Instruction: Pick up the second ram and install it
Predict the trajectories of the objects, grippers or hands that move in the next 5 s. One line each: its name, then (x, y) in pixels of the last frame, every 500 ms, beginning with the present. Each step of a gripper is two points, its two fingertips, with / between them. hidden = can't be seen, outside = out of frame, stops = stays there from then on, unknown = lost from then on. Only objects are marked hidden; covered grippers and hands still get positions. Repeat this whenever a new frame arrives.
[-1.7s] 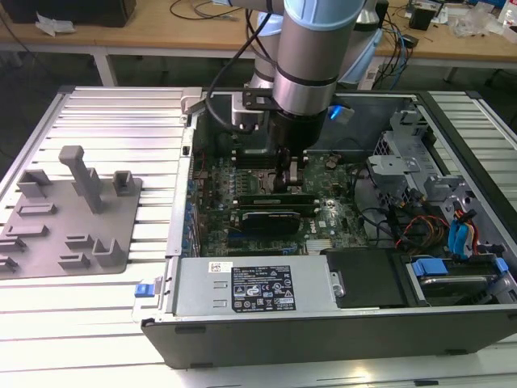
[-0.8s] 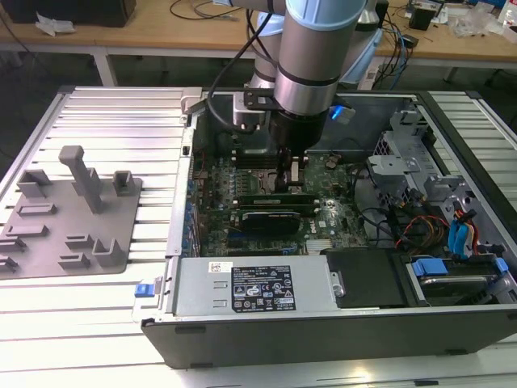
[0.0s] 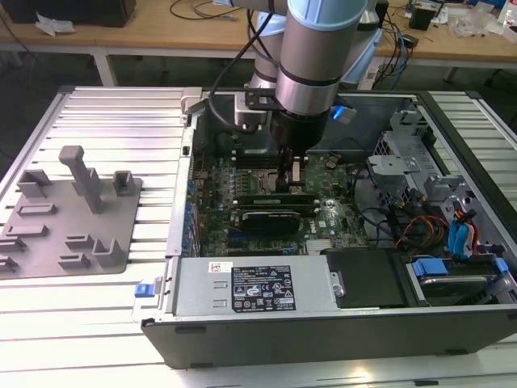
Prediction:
gripper: (276, 200)/(276, 200) (279, 200)/(279, 200) (284, 200)/(284, 200) (289, 200)/(289, 200) (294, 200)/(294, 200) (300, 200)/(300, 200) (305, 200)/(305, 200) stops

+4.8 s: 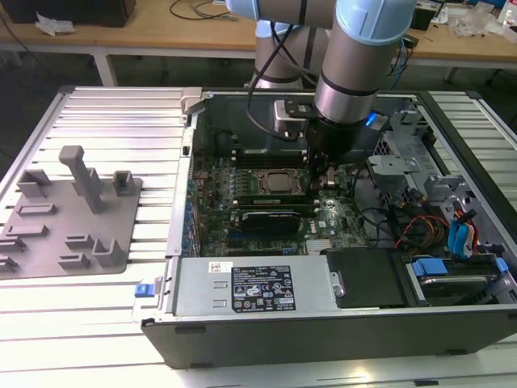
gripper: (305, 203)/(305, 203) (304, 205)/(304, 205) (304, 205)/(304, 205) (304, 204)/(304, 204) (305, 201)/(305, 201) (297, 201)/(297, 201) (270, 201)/(270, 201) (260, 201)/(260, 201) (259, 204)/(259, 204) stops

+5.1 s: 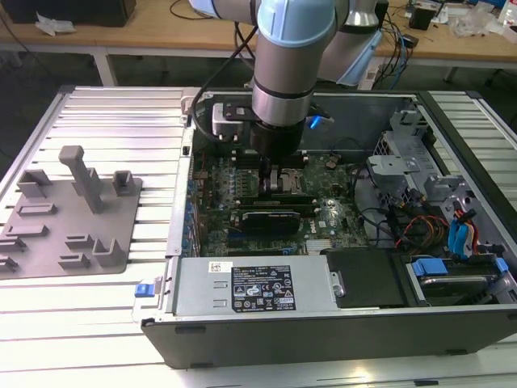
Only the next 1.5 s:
gripper: (259, 206)/(259, 206) (260, 199)/(260, 199) (262, 195)/(262, 195) (277, 195)/(277, 195)

